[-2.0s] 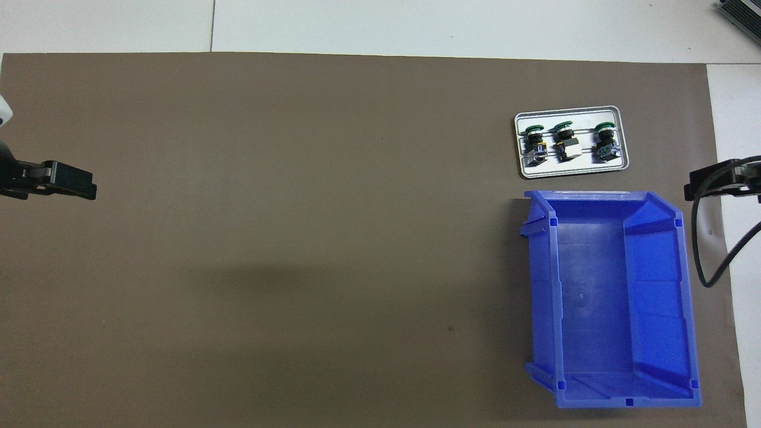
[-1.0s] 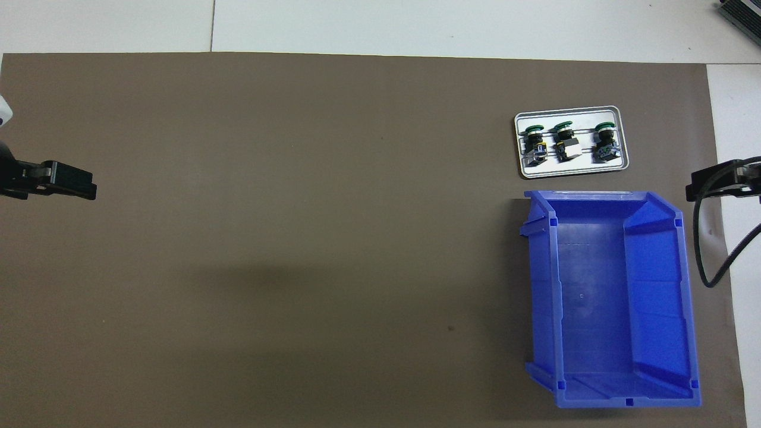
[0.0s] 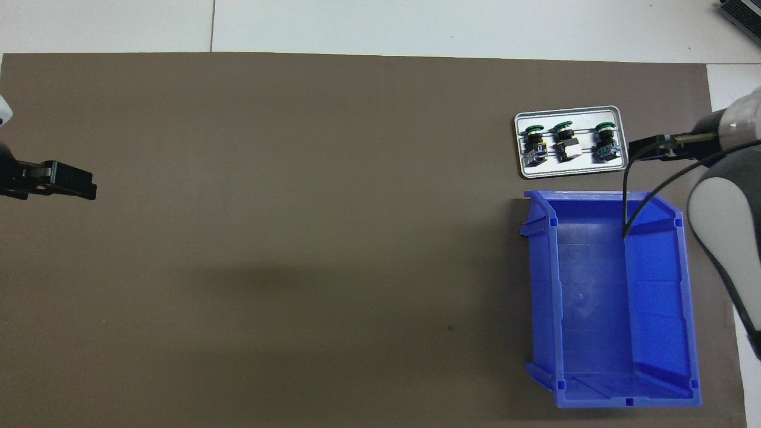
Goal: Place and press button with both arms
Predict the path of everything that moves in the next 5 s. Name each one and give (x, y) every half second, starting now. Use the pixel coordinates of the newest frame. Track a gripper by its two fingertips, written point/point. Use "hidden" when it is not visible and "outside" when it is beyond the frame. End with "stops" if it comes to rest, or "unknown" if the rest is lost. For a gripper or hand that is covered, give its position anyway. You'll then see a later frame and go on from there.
green-capped push button: (567, 141) (567, 141) (570, 140) (583, 132) (597, 123) hidden (465, 145) hidden hidden hidden (328, 235)
robot's right gripper: (672, 144)/(618, 147) (616, 133)/(574, 139) (595, 134)/(559, 141) (576, 139)/(553, 144) (582, 132)/(565, 135) (587, 120)/(564, 117) (451, 161)/(437, 142) (338, 223)/(335, 204) (327, 239)/(324, 221) (328, 241)/(322, 202) (428, 196)/(406, 148)

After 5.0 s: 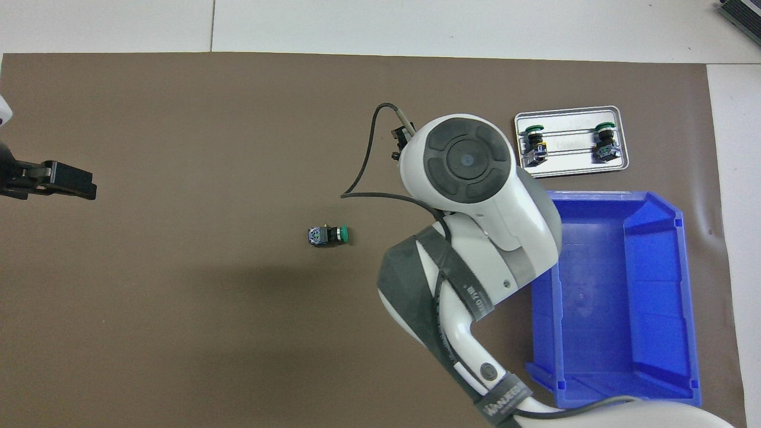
green-capped push button: (328, 235) (328, 235) (328, 235) (328, 235) (328, 235) (328, 235) (328, 235) hidden hidden (326, 226) (322, 207)
robot's left gripper: (88, 191)/(23, 191) (92, 191)/(27, 191) (134, 189)/(74, 170) (235, 219)/(203, 176) (294, 243)/(278, 203) (328, 242)/(315, 203) (341, 242)/(330, 205) (342, 244)/(332, 209) (340, 232)/(336, 218) (336, 228)/(332, 215) (333, 215)/(327, 202)
robot's right gripper: (427, 196)/(405, 149) (591, 167)/(543, 137) (726, 162)/(662, 146) outside/(712, 192) (757, 201)/(689, 196) stops

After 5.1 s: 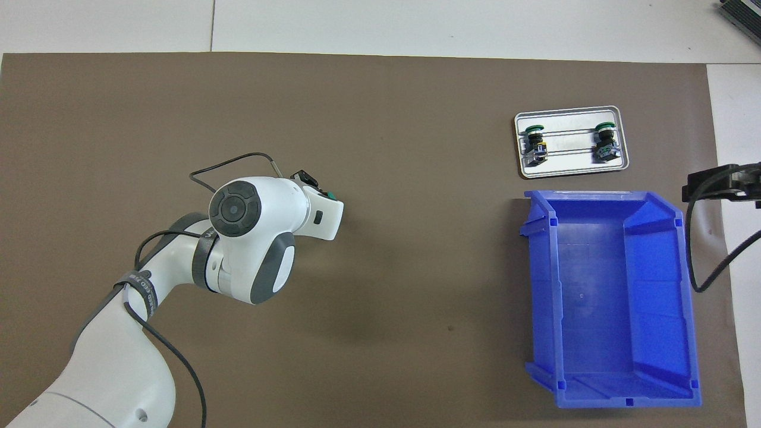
green-capped push button: (321, 203) (320, 190) (295, 186) (269, 183) (275, 208) (289, 236) (298, 271) (314, 258) (328, 237) stops
robot's left gripper: (333, 211)/(326, 198) (327, 185)/(319, 173) (298, 170)/(291, 158) (278, 189)/(273, 176) (288, 218)/(284, 204) (301, 245)/(298, 230) (306, 279)/(305, 263) (320, 266)/(317, 250) (339, 236)/(335, 222) (344, 229)/(339, 215) (347, 231)/(341, 216)

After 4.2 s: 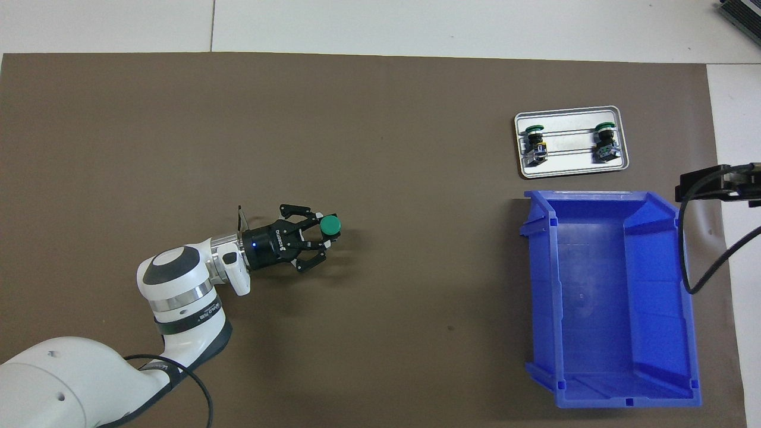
robot's left gripper: (341, 227)/(336, 213) (346, 229)/(341, 215) (348, 235)/(340, 214) (347, 238)/(339, 213) (345, 246)/(332, 207) (347, 240)/(335, 199) (339, 186)/(326, 147) (317, 120)/(300, 97) (323, 132)/(297, 121) (374, 194)/(332, 187) (355, 242)/(329, 239)
robot's right gripper: (750, 199)/(682, 194) (750, 199)/(682, 194) (750, 199)/(682, 194) (750, 199)/(682, 194) (750, 199)/(682, 194) (750, 199)/(682, 194) (749, 199)/(681, 194) (683, 197)/(617, 197) (660, 203)/(596, 202) (694, 196)/(628, 192) (697, 197)/(630, 192)

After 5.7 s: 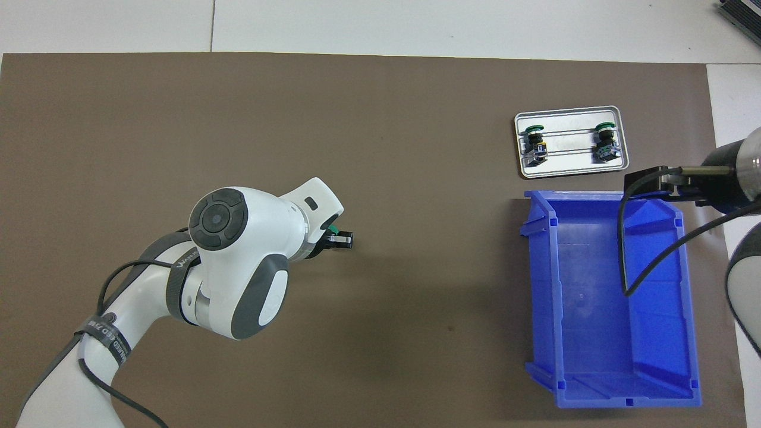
robot's left gripper: (338, 238)/(332, 238) (330, 228)/(323, 227) (336, 232)/(330, 232) (338, 233)/(332, 233) (337, 230)/(329, 230) (332, 216)/(321, 215) (214, 173)/(196, 174) (111, 181)/(82, 181) (99, 188)/(61, 187) (121, 187)/(57, 186) (127, 165)/(65, 165)
robot's right gripper: (697, 198)/(630, 193) (697, 198)/(630, 193) (697, 198)/(630, 193) (697, 198)/(630, 193) (696, 198)/(630, 193) (696, 198)/(630, 193) (681, 197)/(616, 192) (498, 197)/(443, 190) (356, 216)/(306, 219) (344, 223)/(301, 233) (349, 230)/(311, 242)

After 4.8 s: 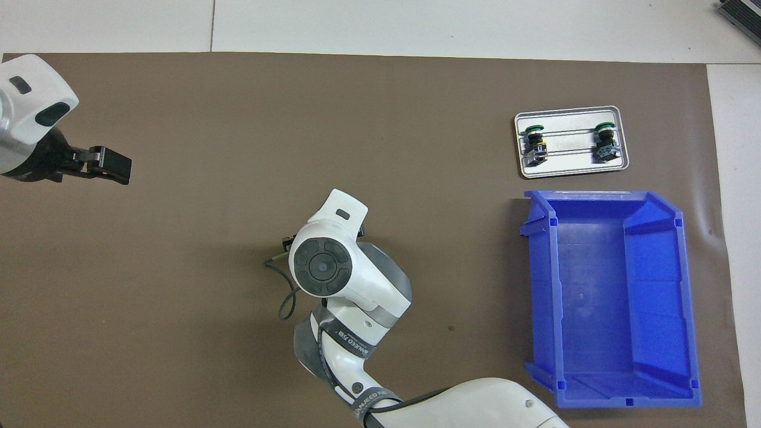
green-capped push button: hidden hidden hidden hidden (537, 159) (575, 185) (612, 230) (593, 257) stops
robot's left gripper: (124, 166)/(62, 165) (114, 169)/(49, 169) (96, 173)/(26, 173) (104, 186)/(36, 185) stops
robot's right gripper: (348, 227)/(307, 238) (343, 227)/(309, 239) (340, 230)/(325, 237) (362, 200)/(345, 205) (484, 165)/(464, 166) (615, 204)/(595, 205) (602, 248)/(584, 248) (594, 257)/(571, 258) (639, 238)/(593, 237) (732, 215)/(670, 214) outside/(738, 206)

